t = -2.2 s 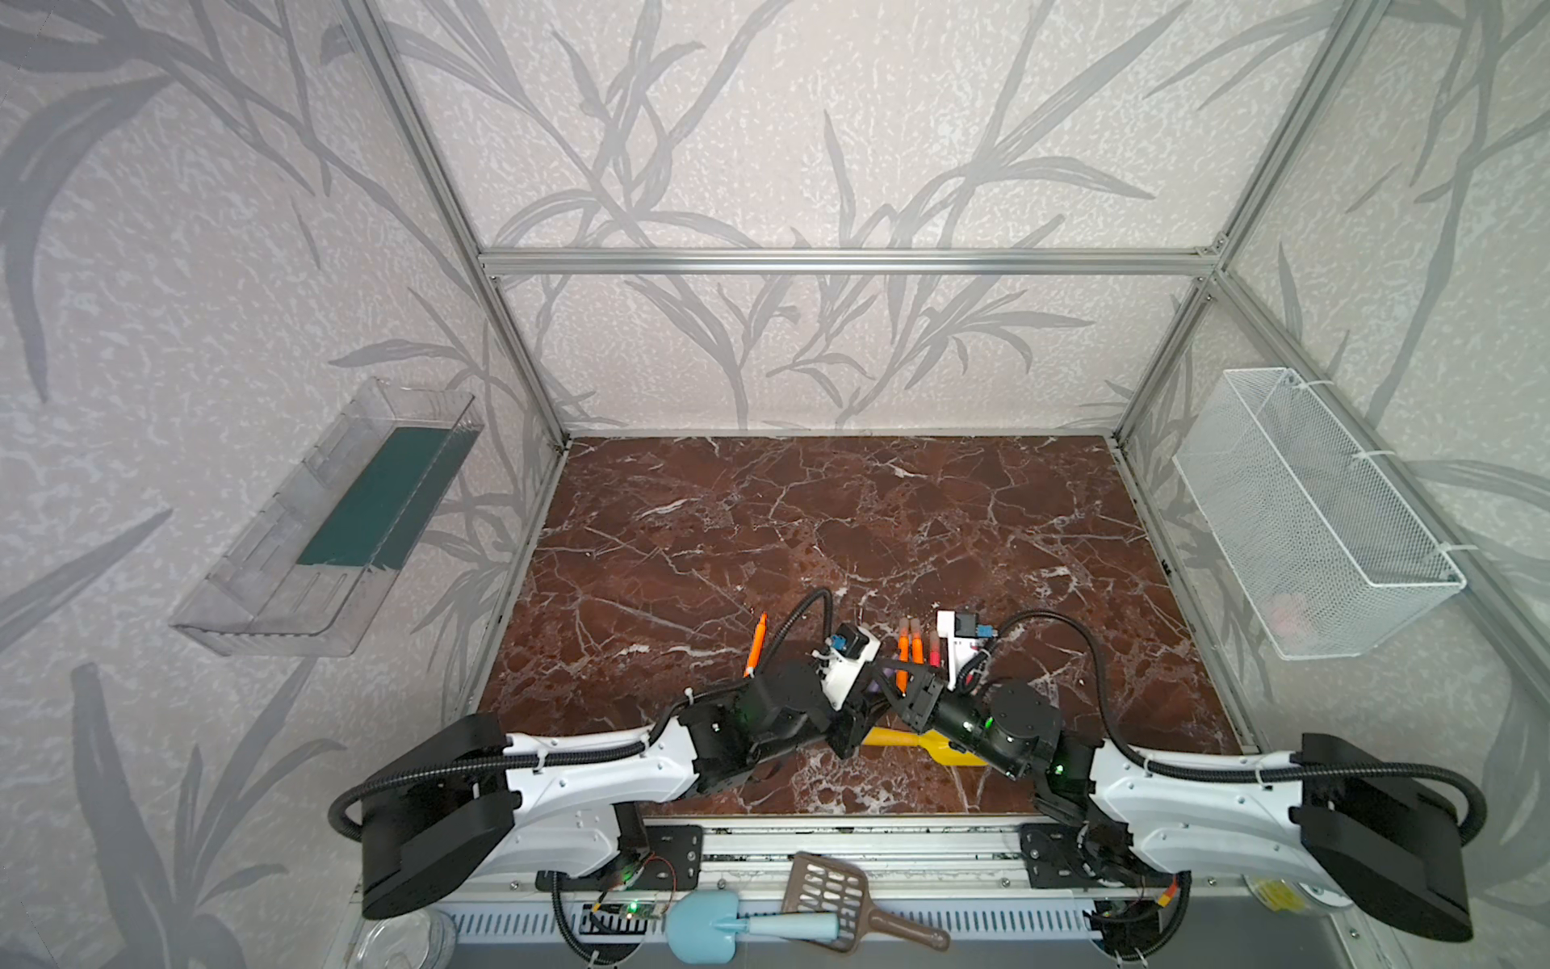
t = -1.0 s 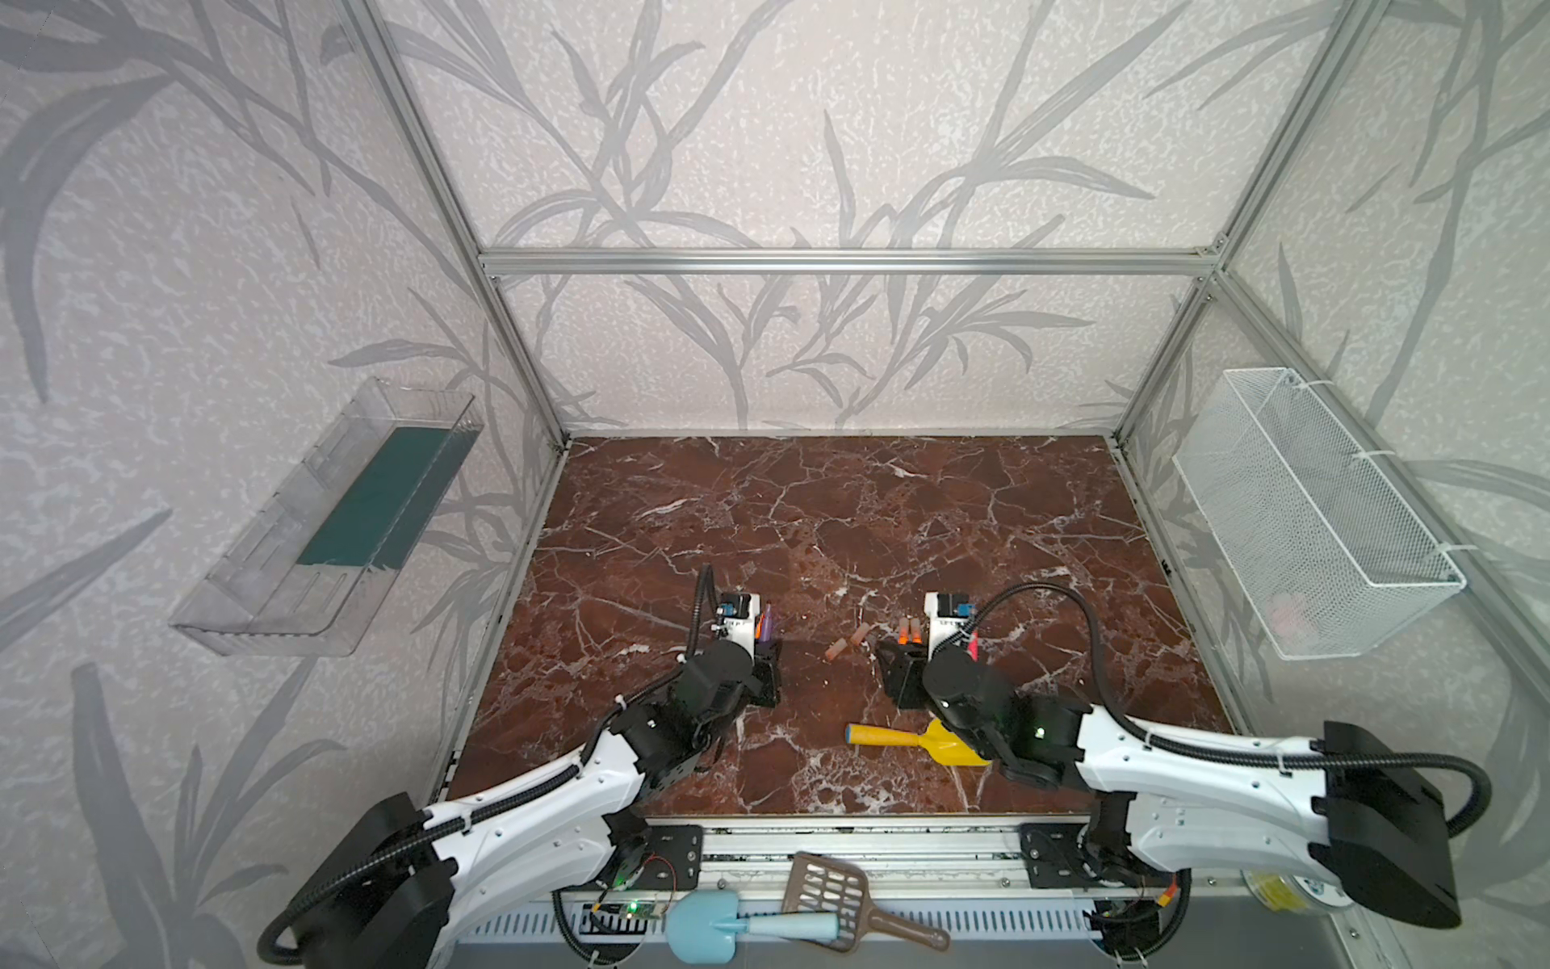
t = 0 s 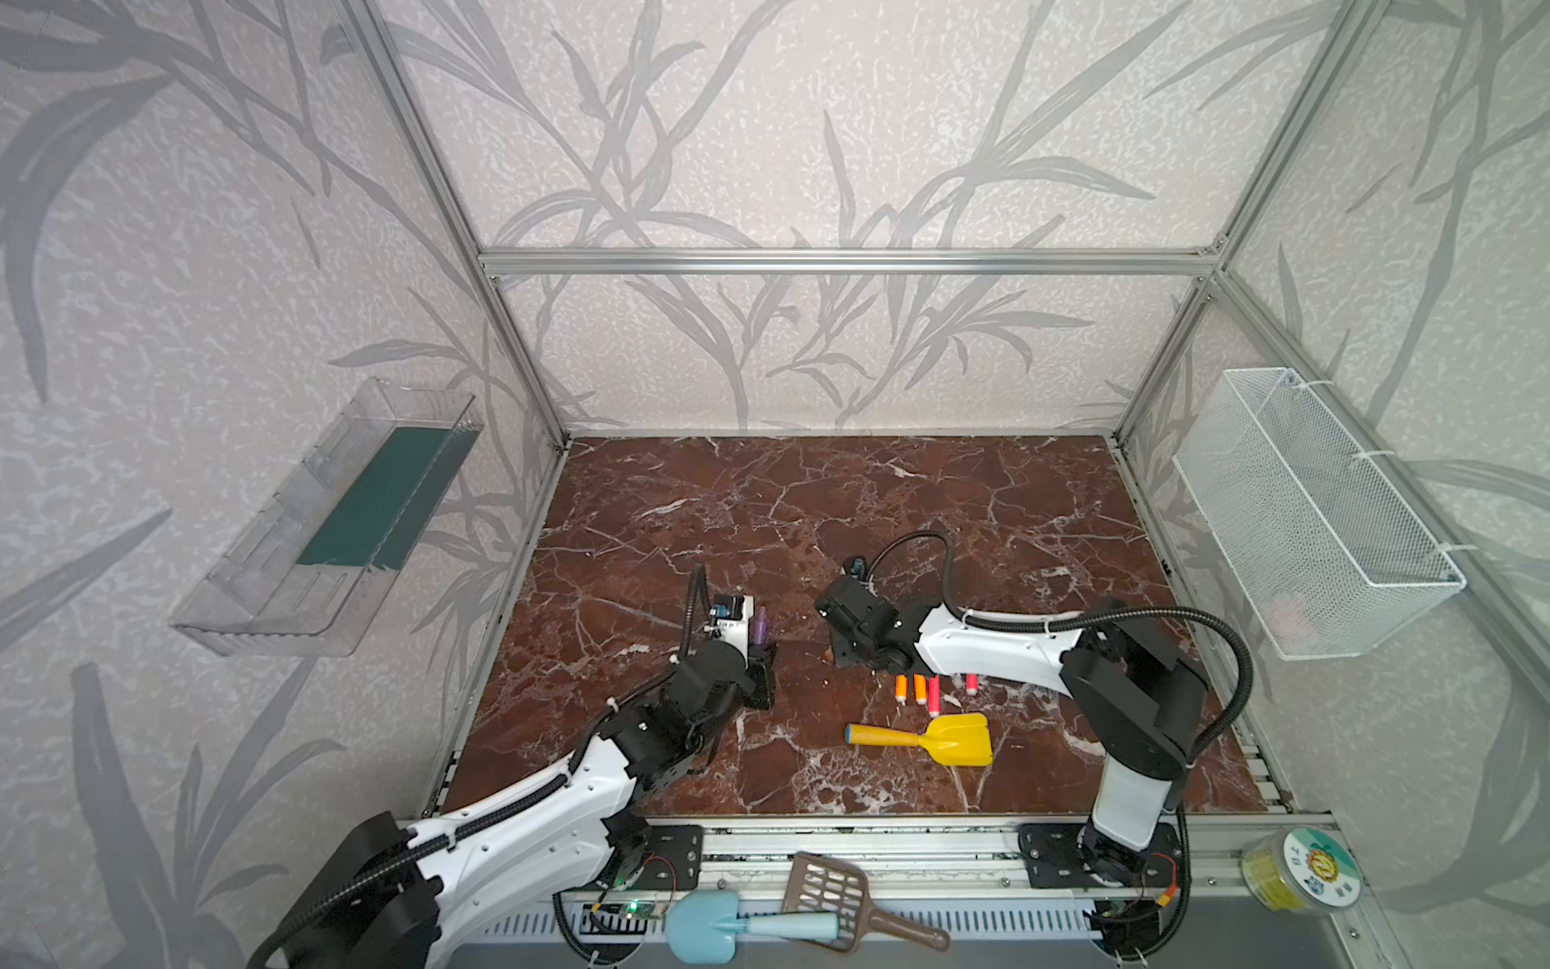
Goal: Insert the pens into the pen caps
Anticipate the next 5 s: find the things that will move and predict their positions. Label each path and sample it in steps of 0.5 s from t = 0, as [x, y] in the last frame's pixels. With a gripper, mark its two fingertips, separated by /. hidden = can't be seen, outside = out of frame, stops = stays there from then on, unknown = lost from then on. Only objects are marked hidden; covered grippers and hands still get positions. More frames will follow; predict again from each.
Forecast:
purple pen: [760, 637] [760, 637] [760, 637] [760, 637] [780, 645] [830, 673] [858, 684] [866, 684] stops
translucent pen cap: hidden hidden hidden hidden hidden hidden [945, 630] [937, 632] [919, 630] [908, 628] [901, 630]
robot's left gripper: [768, 643]/[775, 644] [769, 643]/[775, 644] [770, 644]/[776, 645] [770, 645]/[777, 645] [788, 656]/[794, 657] [839, 676]/[844, 679] [875, 690]/[881, 695] [884, 685]/[889, 690] stops
robot's right gripper: [842, 633]/[862, 629] [851, 632]/[871, 629] [856, 634]/[869, 632] [856, 627]/[870, 626] [860, 627]/[867, 626] [893, 614]/[900, 614] [940, 619]/[946, 620] [942, 622]/[945, 624] [920, 620]/[923, 622] [907, 613]/[910, 615] [901, 617]/[904, 619]

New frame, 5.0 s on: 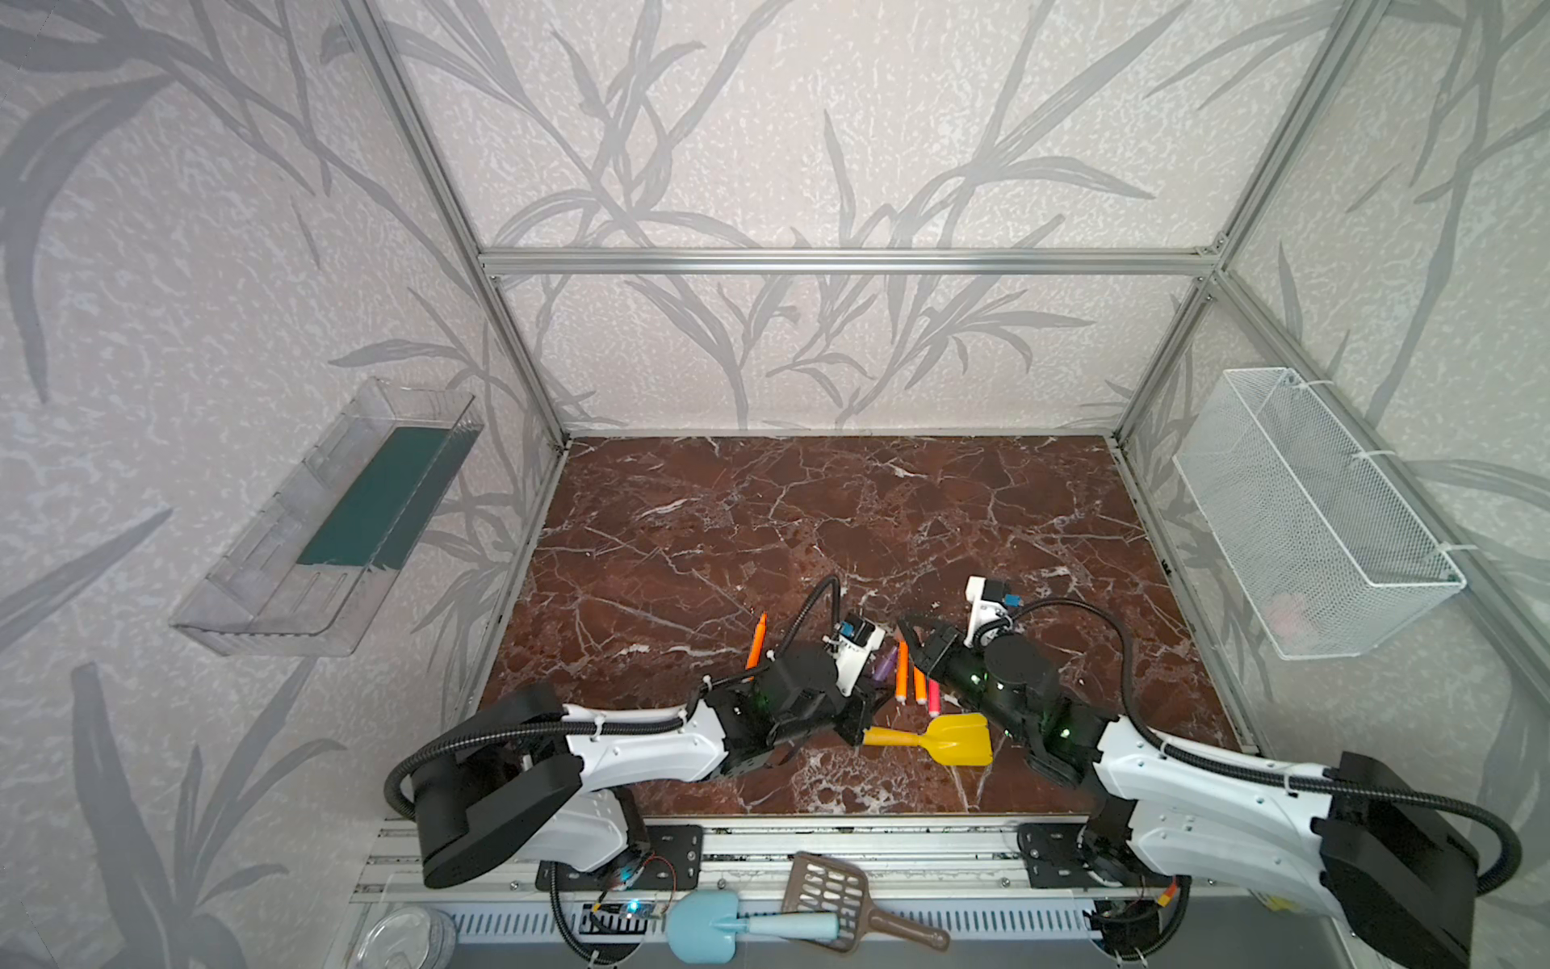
purple pen: [872, 681] [872, 678] [865, 683] [855, 682] [845, 681] [838, 672] [844, 667] [851, 665] [856, 660] [860, 652] [850, 647]
translucent pen cap: [901, 630] [894, 635] [879, 644] [869, 643] [860, 642] [851, 631] [856, 628] [863, 626] [868, 621] stops
robot's left gripper: [890, 685]/[895, 689] [886, 679]/[892, 683] [876, 688]/[881, 691] [872, 678]/[876, 681] [863, 684]/[867, 687] [857, 671]/[862, 674] [860, 674]/[865, 677] [870, 675]/[875, 678] [871, 675]/[876, 679] [878, 659]/[882, 662] [861, 649]/[867, 653]
robot's right gripper: [901, 617]/[904, 619] [891, 626]/[894, 628] [875, 637]/[879, 638] [866, 632]/[870, 633] [858, 638]/[862, 639] [843, 656]/[852, 656] [869, 633]/[886, 634] [854, 613]/[868, 615] [856, 617]/[860, 618] [864, 604]/[867, 603] [854, 604]/[857, 604]

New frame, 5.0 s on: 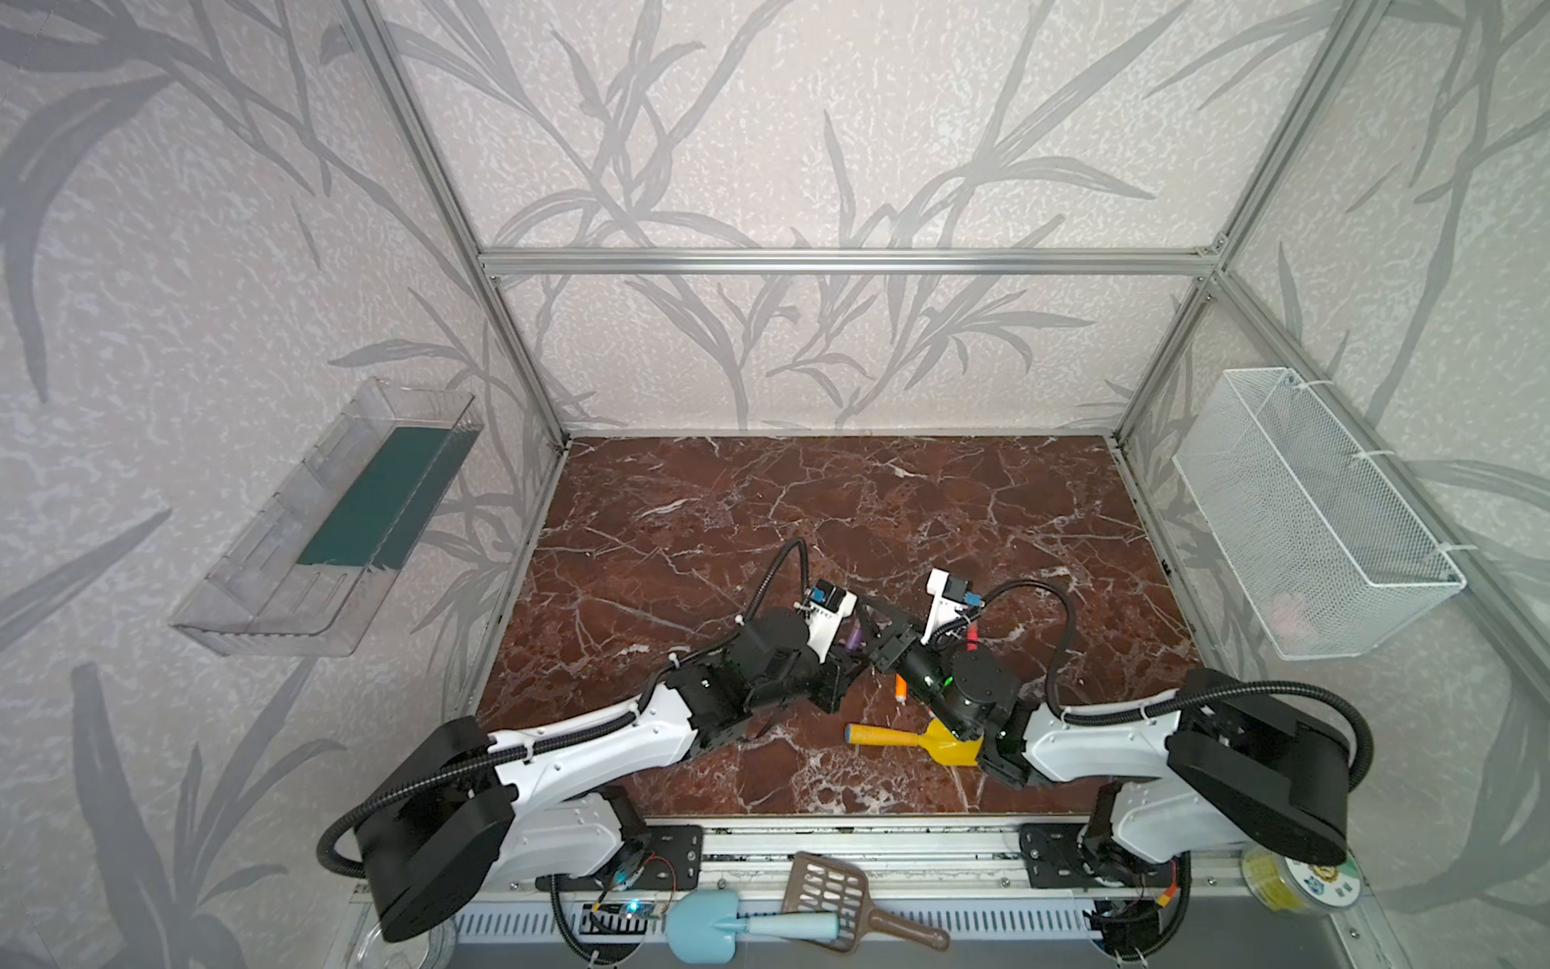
purple pen: [850, 647] [845, 647] [859, 655] [864, 658] [867, 667] [867, 672] [886, 679] [879, 687] stops
translucent pen cap: [865, 610] [860, 608] [874, 617] [878, 622] [881, 625] [883, 627] [894, 640] hidden hidden hidden hidden
robot's left gripper: [861, 649]/[867, 653] [862, 649]/[867, 653] [879, 661]/[882, 665] [883, 662]/[887, 667] [886, 662]/[891, 668] [882, 660]/[889, 668] [825, 646]/[861, 670] [734, 628]/[777, 634] stops
robot's right gripper: [854, 604]/[857, 604] [852, 600]/[855, 600] [865, 611]/[867, 608] [866, 613]/[870, 611] [852, 641]/[862, 634] [856, 639]/[861, 637] [892, 631]/[898, 630] [871, 653]/[878, 653] [862, 658]/[868, 658] [863, 649]/[873, 650] [878, 646]/[891, 647]

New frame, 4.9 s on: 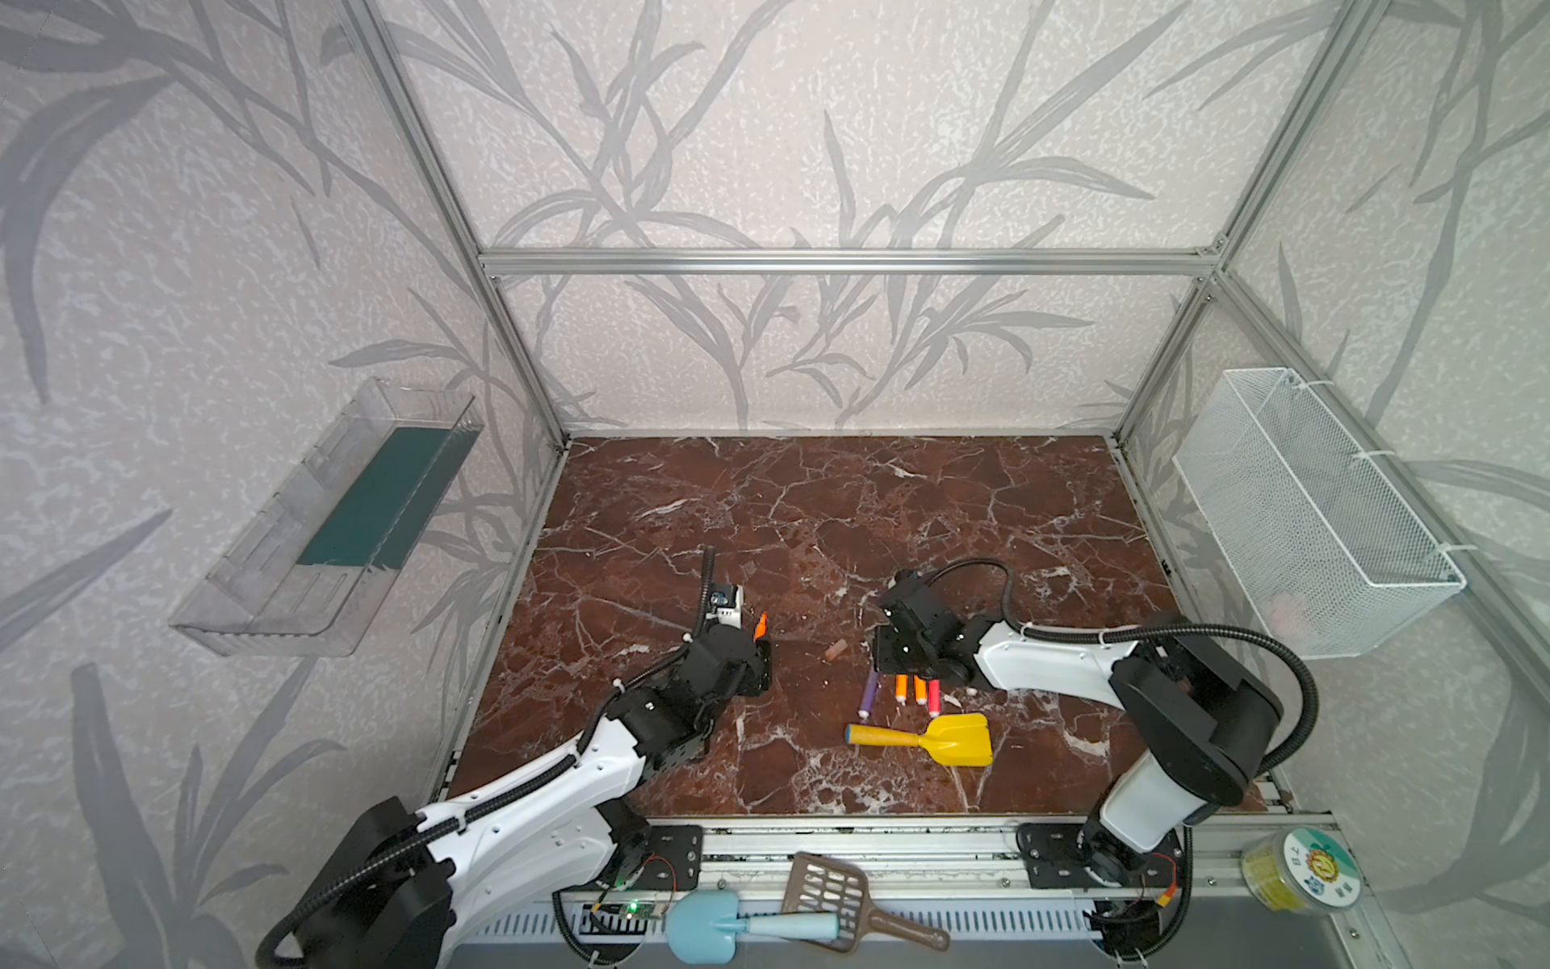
orange pen: [756, 644] [756, 644] [756, 644] hidden [780, 652] [814, 642] [825, 652] [836, 662] stops
robot's left gripper: [725, 633]/[768, 637] [733, 652]/[771, 655] [740, 660]/[766, 661] [756, 653]/[763, 654] [781, 652]/[787, 653] [812, 653]/[817, 655] [830, 660]/[835, 663] [833, 669]/[838, 672] [837, 670]/[841, 673] [837, 673]/[841, 676] [834, 666]/[853, 682]
robot's right gripper: [874, 647]/[886, 648] [881, 632]/[899, 633] [899, 646]/[918, 646] [905, 644]/[925, 644] [902, 646]/[924, 646] [857, 645]/[875, 644] [840, 642]/[859, 638] [826, 652]/[842, 649] [828, 643]/[840, 641] [833, 634]/[838, 634] [842, 641]/[846, 641]

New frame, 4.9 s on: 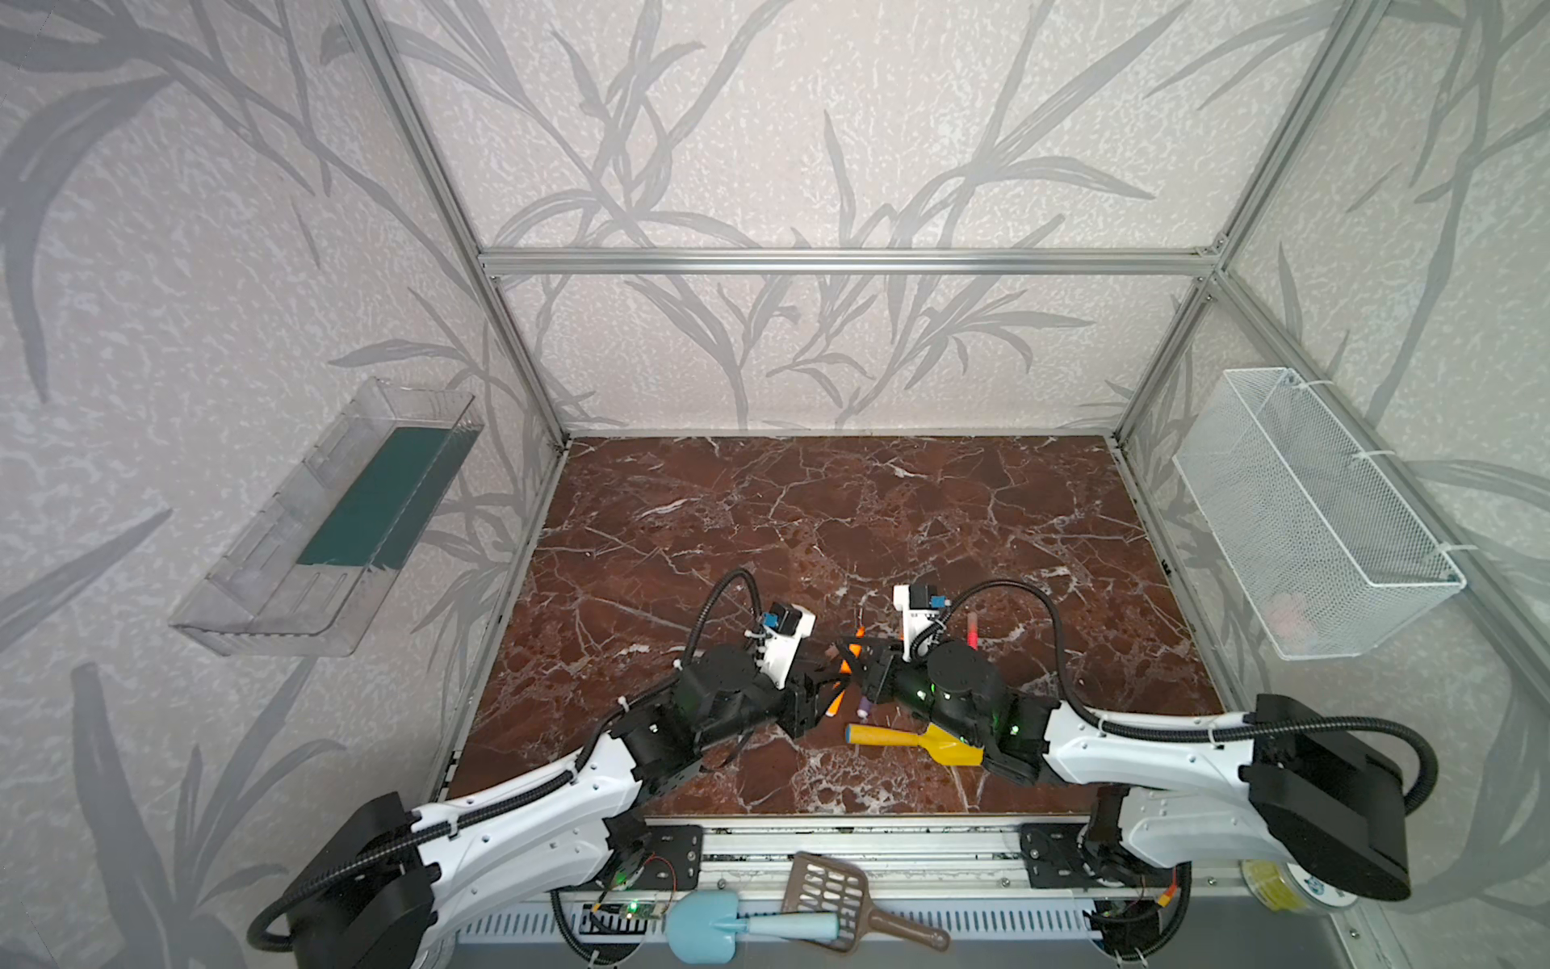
orange pen: [845, 671] [843, 666] [833, 664] [789, 646] [751, 632] [741, 630] [739, 630] [739, 630] [739, 630] [739, 630] [753, 634]
robot's left gripper: [832, 664]/[850, 680] [844, 667]/[861, 683] [845, 672]/[858, 684] [826, 660]/[832, 663] [759, 644]/[766, 644] [749, 645]/[756, 645] [747, 643]/[754, 643] [746, 642]/[753, 642] [747, 643]/[754, 643] [747, 643]/[754, 643] [763, 645]/[769, 645]
robot's right gripper: [839, 641]/[844, 641] [837, 639]/[840, 639] [827, 640]/[830, 640] [823, 639]/[836, 641] [852, 629]/[879, 629] [823, 636]/[856, 630] [825, 650]/[854, 647] [800, 642]/[828, 640] [816, 646]/[835, 643] stops

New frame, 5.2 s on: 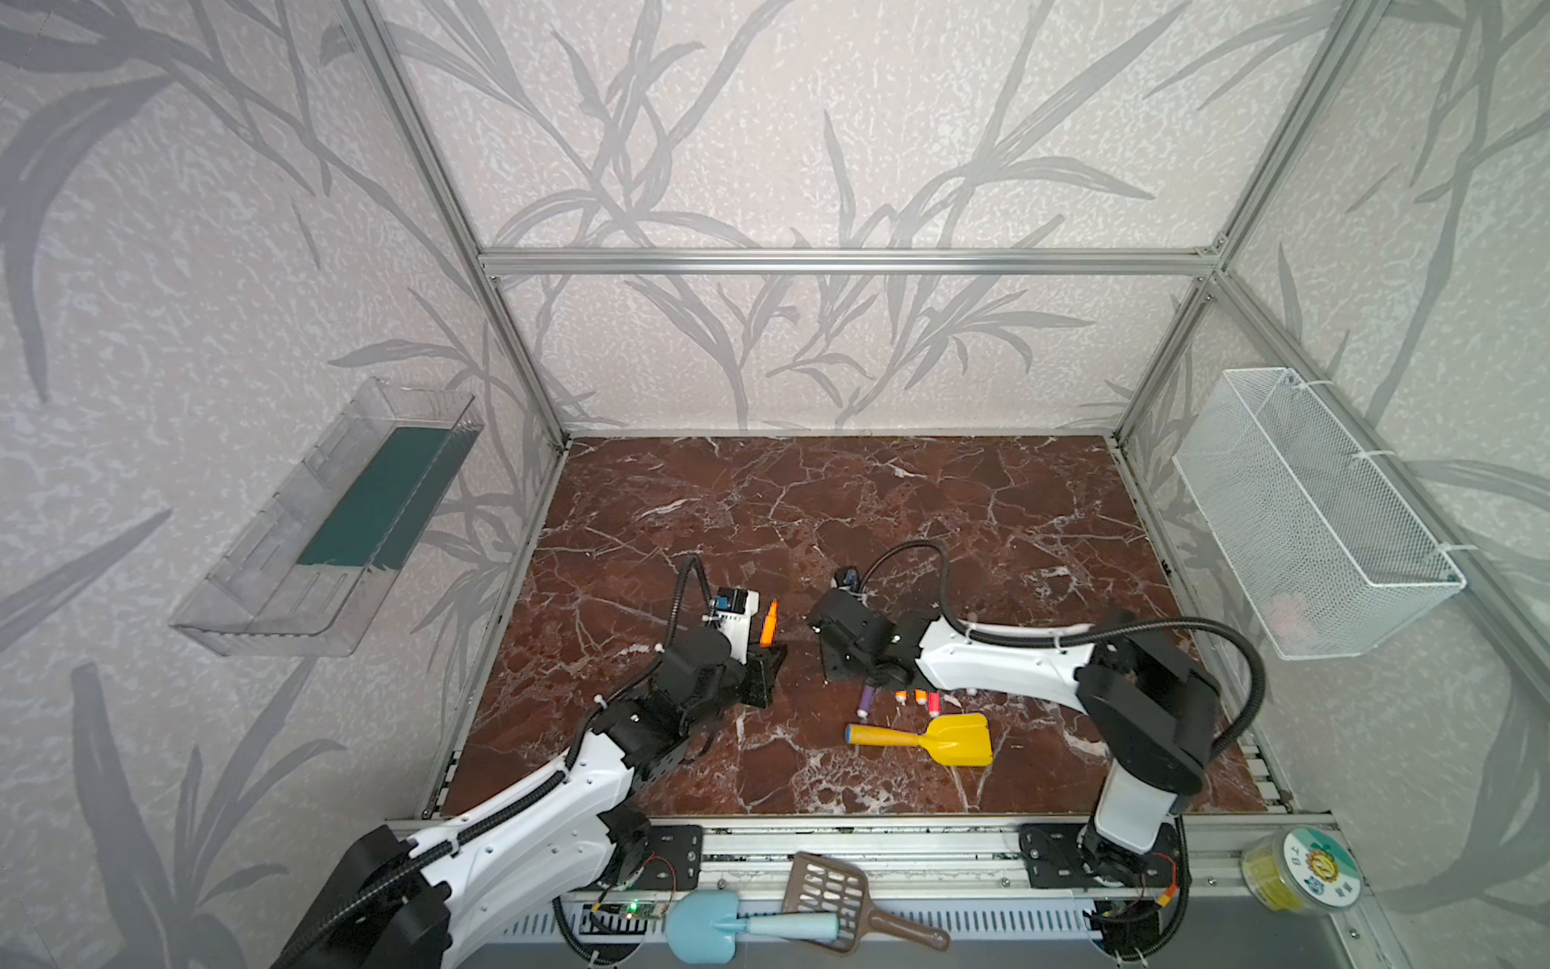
orange pen: [765, 637] [821, 672] [848, 677] [848, 672] [846, 669] [838, 671] [826, 669] stops
translucent pinkish pen cap: hidden [886, 617] [877, 611] [871, 614] [864, 620] [854, 629] [840, 627] stops
robot's left gripper: [781, 646]/[787, 648] [836, 680]/[842, 684] [868, 689]/[873, 694] [864, 679]/[870, 683] [864, 675]/[869, 680] [857, 680]/[863, 683] stops
robot's right gripper: [836, 644]/[843, 643] [887, 611]/[893, 611] [882, 600]/[886, 601] [868, 604]/[871, 605] [863, 611]/[867, 612] [853, 629]/[857, 629] [836, 628]/[840, 628] [846, 628]/[864, 624] [834, 602]/[854, 602] [818, 608]/[831, 608] [821, 604]/[834, 603]

